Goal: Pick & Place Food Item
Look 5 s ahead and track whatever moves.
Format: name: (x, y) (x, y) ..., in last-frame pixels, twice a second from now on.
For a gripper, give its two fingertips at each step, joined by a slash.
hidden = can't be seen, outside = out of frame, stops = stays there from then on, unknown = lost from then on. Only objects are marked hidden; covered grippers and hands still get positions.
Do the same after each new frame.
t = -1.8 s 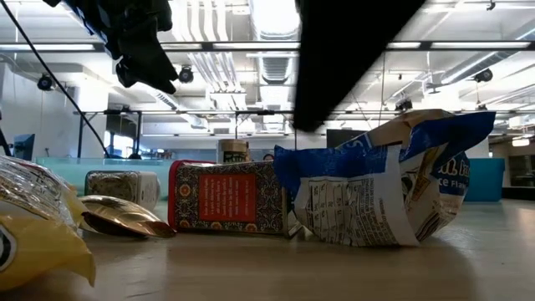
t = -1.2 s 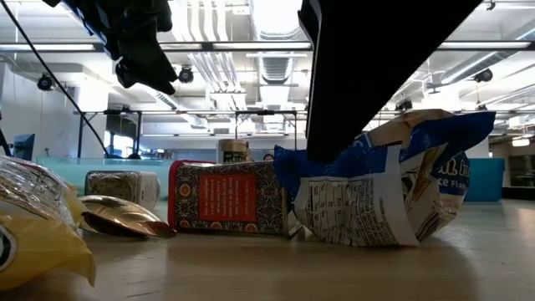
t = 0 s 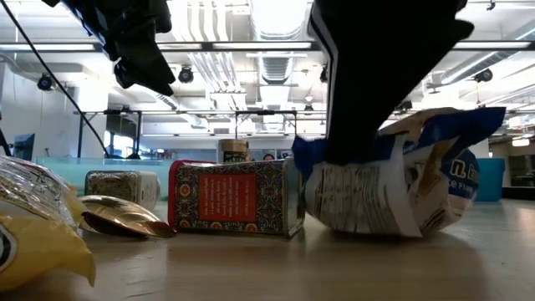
blue and white ramen packet: (394, 176) (402, 154) (377, 117) (383, 72) (391, 82) (398, 93) (391, 134) (386, 170) (387, 177) stops
robot's left gripper: (172, 95)/(173, 82) (172, 95)/(173, 83) (169, 97)/(170, 85) (167, 98)/(168, 87) (168, 98)/(169, 86) (169, 97)/(169, 86) (179, 89)/(180, 78) (188, 84)/(188, 74) stops
robot's right gripper: (339, 159)/(339, 159) (346, 99)/(346, 99) (331, 45)/(331, 45) (366, 19)/(366, 19) (380, 40)/(381, 40) (388, 55)/(388, 55) (390, 88)/(390, 88) (390, 111)/(390, 111) (390, 146)/(390, 146) (376, 144)/(377, 144) (378, 150)/(388, 150)

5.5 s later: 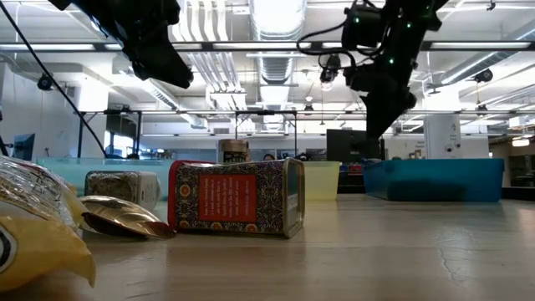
robot's left gripper: (189, 86)/(190, 77) (189, 86)/(190, 77) (189, 86)/(190, 77) (188, 88)/(189, 79) (162, 102)/(161, 95) (149, 88)/(148, 79) (147, 91)/(145, 82) stops
robot's right gripper: (369, 138)/(375, 138) (345, 115)/(345, 115) (319, 89)/(321, 96) (258, 125)/(280, 145) (190, 124)/(220, 140) (195, 151)/(230, 162) (202, 165)/(238, 174) (189, 166)/(227, 177) (186, 187)/(224, 195) (191, 205)/(226, 209) (197, 206)/(224, 209)

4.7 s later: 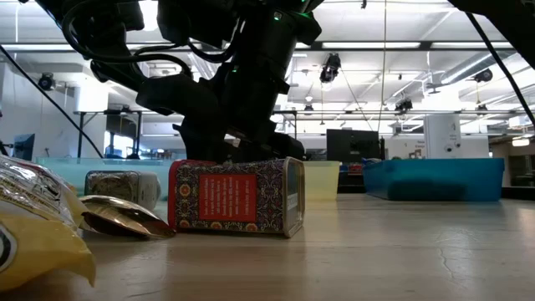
small glass jar of brown spice: hidden hidden hidden (229, 84) (230, 77) (228, 59) (226, 45) (225, 39) (222, 33) (221, 28) (221, 24)
robot's left gripper: (145, 92)/(144, 82) (145, 92)/(144, 82) (165, 97)/(170, 81) (180, 75)/(181, 48) (212, 76)/(214, 43) (225, 68)/(226, 34) (227, 57)/(227, 21) (228, 51)/(227, 14) (224, 47)/(222, 8) (222, 44)/(220, 3) (220, 36)/(218, 3)
robot's right gripper: (197, 207)/(224, 209) (196, 195)/(222, 198) (207, 156)/(230, 160) (234, 102)/(249, 103) (241, 97)/(253, 94) (239, 73)/(252, 70) (233, 64)/(246, 60) (233, 58)/(247, 53) (228, 51)/(242, 48) (226, 45)/(241, 43) (226, 42)/(240, 39)

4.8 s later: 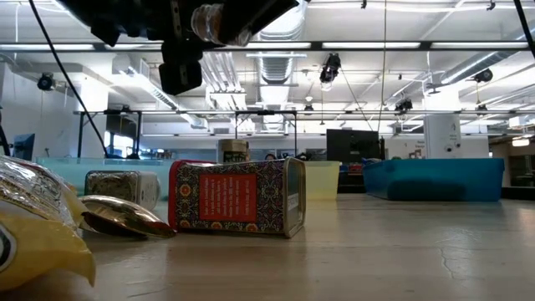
small glass jar of brown spice: (221, 25) (221, 23) (212, 26) (203, 29) (197, 31) (194, 33) (196, 37) (197, 40) (198, 46) (198, 56) (198, 60)
robot's left gripper: (221, 38)/(218, 4) (220, 36)/(217, 3) (220, 35)/(218, 3) (213, 31)/(212, 17) (200, 29)/(199, 27) (198, 23)/(198, 20) (201, 36)/outside (187, 72)/(185, 21) (194, 67)/(192, 18) (195, 83)/(197, 39) (194, 77)/(196, 51)
robot's right gripper: (226, 43)/(240, 40) (222, 42)/(239, 39) (217, 41)/(243, 40) (229, 48)/(253, 45) (193, 37)/(210, 39) (189, 39)/(206, 43) (187, 39)/(205, 45) (191, 40)/(210, 47) (188, 39)/(207, 47) (189, 49)/(208, 56) (189, 50)/(207, 57)

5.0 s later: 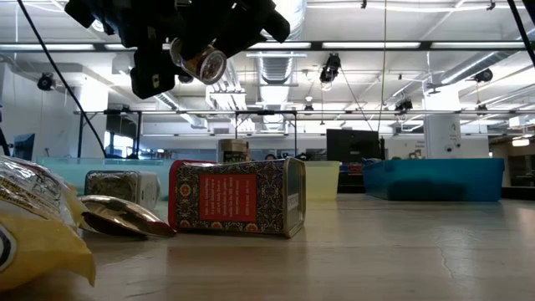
small glass jar of brown spice: (198, 60) (199, 74) (213, 79) (231, 78) (253, 100) (262, 122) (259, 149) (247, 152) (243, 152) stops
robot's left gripper: (194, 76)/(195, 51) (194, 84)/(196, 60) (207, 87)/(213, 68) (222, 81)/(229, 68) (248, 100)/(254, 94) (257, 120)/(263, 117) (258, 149)/(263, 149) (248, 156)/(250, 156) (248, 158)/(249, 157) (254, 157)/(255, 156) (254, 167)/(255, 166)
robot's right gripper: (188, 50)/(207, 57) (184, 45)/(216, 61) (289, 70)/(310, 70) (362, 86)/(369, 81) (338, 50)/(348, 75) (352, 58)/(358, 82) (352, 73)/(358, 92) stops

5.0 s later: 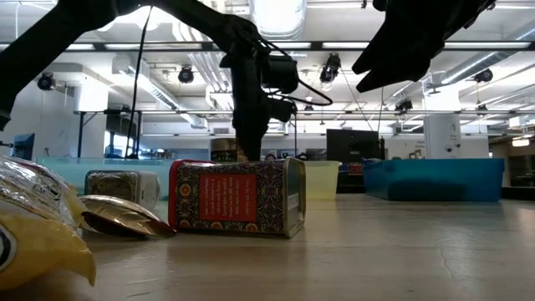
robot's left gripper: (254, 167)/(255, 166) (254, 178)/(255, 178) (257, 178)/(258, 178) (255, 164)/(258, 167) (225, 118)/(224, 107) (161, 112)/(187, 102) (137, 155)/(178, 142) (123, 159)/(168, 148) (124, 162)/(178, 148) (99, 192)/(164, 172) (84, 213)/(149, 195)
robot's right gripper: (353, 74)/(357, 91) (353, 74)/(357, 91) (354, 75)/(357, 91) (354, 75)/(357, 91) (354, 75)/(358, 92) (353, 73)/(358, 93) (365, 65)/(366, 92) (367, 75)/(371, 104) (353, 60)/(354, 89) (350, 52)/(349, 80) (348, 45)/(345, 73)

